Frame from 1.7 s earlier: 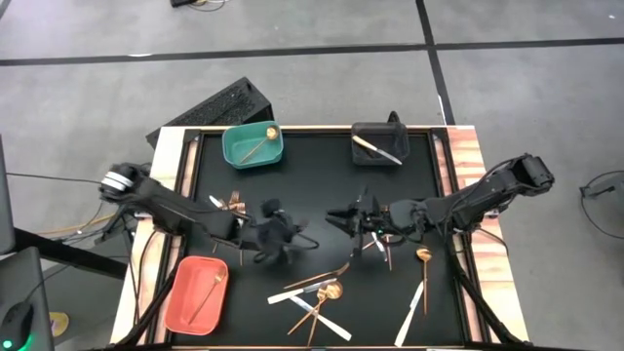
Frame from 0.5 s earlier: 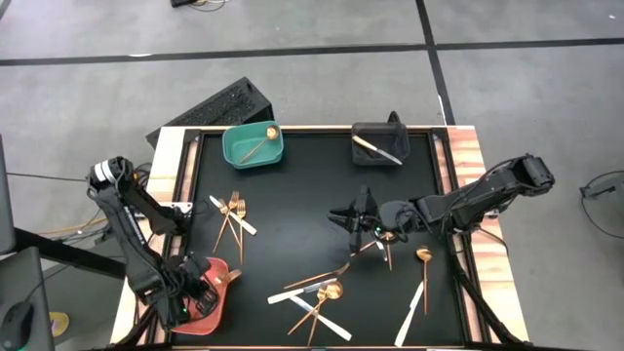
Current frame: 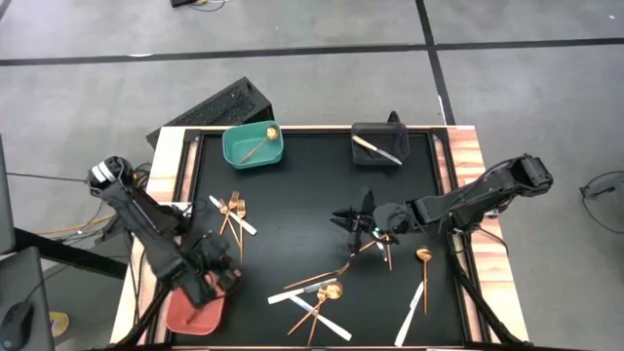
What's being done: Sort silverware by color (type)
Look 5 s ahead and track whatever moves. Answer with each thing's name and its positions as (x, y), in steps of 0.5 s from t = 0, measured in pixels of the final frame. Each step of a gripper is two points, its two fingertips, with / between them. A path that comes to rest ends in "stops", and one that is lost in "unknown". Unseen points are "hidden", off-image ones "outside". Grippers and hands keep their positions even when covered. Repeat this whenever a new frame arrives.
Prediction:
left gripper: (235, 274)/(223, 290) (265, 273)/(254, 288) (296, 272)/(284, 287) (314, 272)/(302, 287) (314, 271)/(302, 286) (314, 269)/(303, 284) (314, 268)/(303, 283) (313, 268)/(302, 283) (311, 267)/(300, 281) (310, 264)/(300, 279) (311, 261)/(300, 277)
right gripper: (331, 220)/(332, 213) (334, 248)/(334, 239) (338, 275)/(335, 265) (339, 293)/(334, 283) (337, 294)/(332, 285) (332, 294)/(327, 284) (328, 291)/(323, 280) (332, 279)/(328, 268) (361, 244)/(359, 233) (385, 225)/(381, 215) (384, 224)/(380, 214)

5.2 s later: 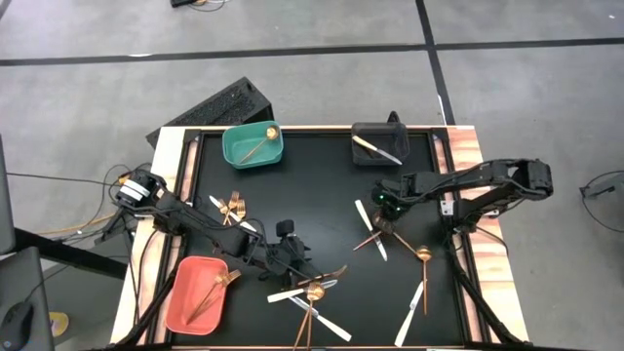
gold spoon: (396, 236) (385, 244) (371, 223) (361, 231) (350, 239) (340, 242) (333, 236) (317, 216) (284, 147) (259, 136) (256, 143)
gold fork: (376, 234) (371, 237) (363, 223) (365, 230) (368, 238) stops
left gripper: (311, 261)/(300, 277) (311, 260)/(300, 276) (315, 245)/(307, 259) (324, 240)/(319, 253) (333, 235)/(331, 247) (339, 233)/(339, 245) (337, 234)/(336, 245) (319, 215)/(320, 218) (284, 146)/(286, 150) (261, 135)/(264, 139) (269, 137)/(274, 148)
right gripper: (382, 225)/(377, 216) (378, 228)/(374, 222) (369, 218)/(368, 214) (361, 224)/(361, 220) (354, 230)/(355, 226) (346, 232)/(348, 228) (339, 228)/(341, 224) (338, 223)/(341, 216) (338, 197)/(346, 186) stops

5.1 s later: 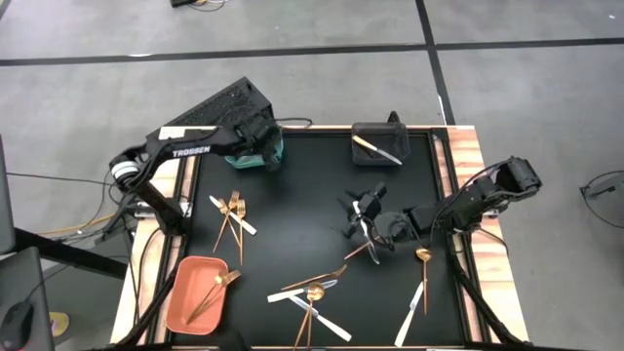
left gripper: (270, 137)/(276, 149) (298, 164)/(299, 176) (317, 191)/(315, 203) (315, 200)/(314, 213) (316, 211)/(313, 223) (316, 211)/(313, 223) (316, 211)/(313, 223) (299, 173)/(302, 185) stops
right gripper: (336, 200)/(344, 190) (333, 209)/(338, 198) (330, 223)/(333, 213) (332, 228)/(335, 218) (332, 229)/(335, 220) (333, 227)/(336, 217) (333, 223)/(337, 214) (352, 202)/(356, 191) (365, 209)/(365, 197) (360, 226)/(359, 214) (360, 235)/(367, 226)

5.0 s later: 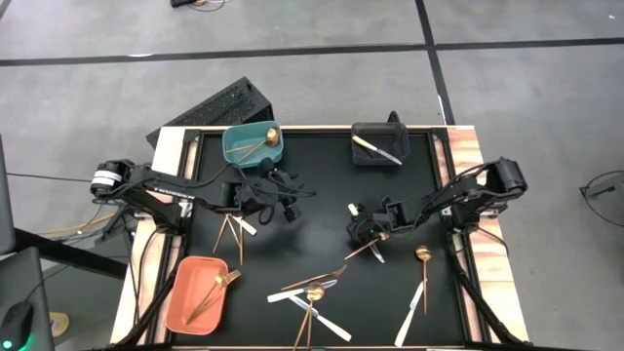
white-handled knife: (367, 233) (369, 228) (371, 204) (373, 179) (379, 165) (385, 153) (389, 144) (385, 144) stops
gold fork: (369, 244) (370, 242) (370, 251) (371, 260) stops
left gripper: (299, 175)/(304, 185) (298, 178)/(303, 188) (297, 181)/(301, 191) (296, 183)/(300, 193) (295, 181)/(299, 191) (294, 178)/(299, 188) (294, 177)/(299, 187) (298, 183)/(301, 194) (306, 188)/(308, 200) (305, 187)/(307, 198) (305, 204)/(305, 217)
right gripper: (360, 235)/(367, 226) (364, 228)/(367, 224) (365, 204)/(367, 200) (367, 179)/(368, 175) (371, 165)/(373, 160) (376, 152)/(378, 148) (379, 144)/(382, 137) (374, 151)/(377, 139) (368, 173)/(368, 161) (369, 233)/(367, 222) (370, 263)/(368, 253)

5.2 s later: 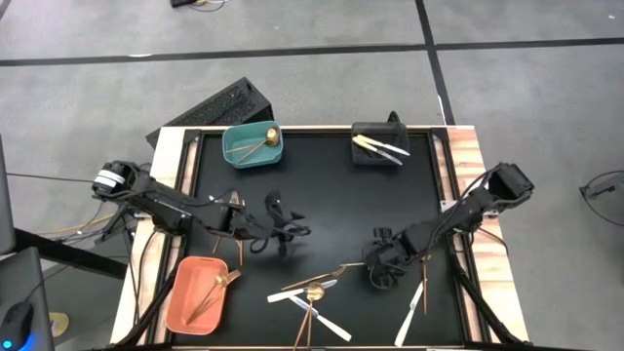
gold fork: (371, 262) (363, 245) (343, 223) (328, 229) (328, 229) (316, 230) (279, 245) (234, 266) (220, 276) (218, 281) (217, 284)
left gripper: (305, 216)/(303, 229) (300, 216)/(299, 229) (310, 216)/(309, 230) (323, 225)/(322, 238) (325, 223)/(322, 231) (314, 227)/(313, 232) (273, 248)/(274, 251) (222, 274)/(224, 277) (214, 278)/(216, 281) (216, 279)/(218, 285) (215, 276)/(219, 287)
right gripper: (370, 268)/(369, 258) (363, 249)/(363, 244) (345, 228)/(346, 224) (330, 234)/(331, 231) (329, 234)/(330, 231) (321, 228)/(322, 221) (318, 218)/(320, 210) (319, 211)/(323, 202) (319, 213)/(323, 204) (316, 226)/(319, 216) (314, 238)/(315, 228)

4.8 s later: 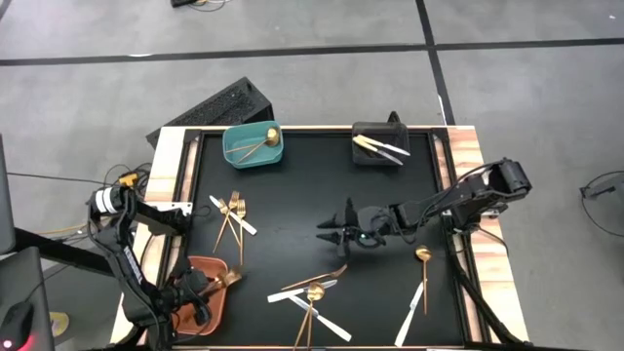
left gripper: (215, 278)/(218, 288) (215, 272)/(219, 287) (254, 272)/(257, 287) (258, 260)/(259, 275) (254, 246)/(252, 259) (249, 231)/(245, 243) (259, 214)/(257, 228) (267, 206)/(265, 221) (271, 201)/(272, 216) stops
right gripper: (316, 236)/(317, 226) (311, 240)/(312, 230) (311, 241)/(312, 231) (313, 240)/(314, 230) (315, 238)/(317, 229) (317, 236)/(319, 227) (349, 245)/(348, 236) (388, 265)/(385, 256) (413, 282)/(411, 274) (419, 282)/(427, 278) (420, 273)/(424, 271)

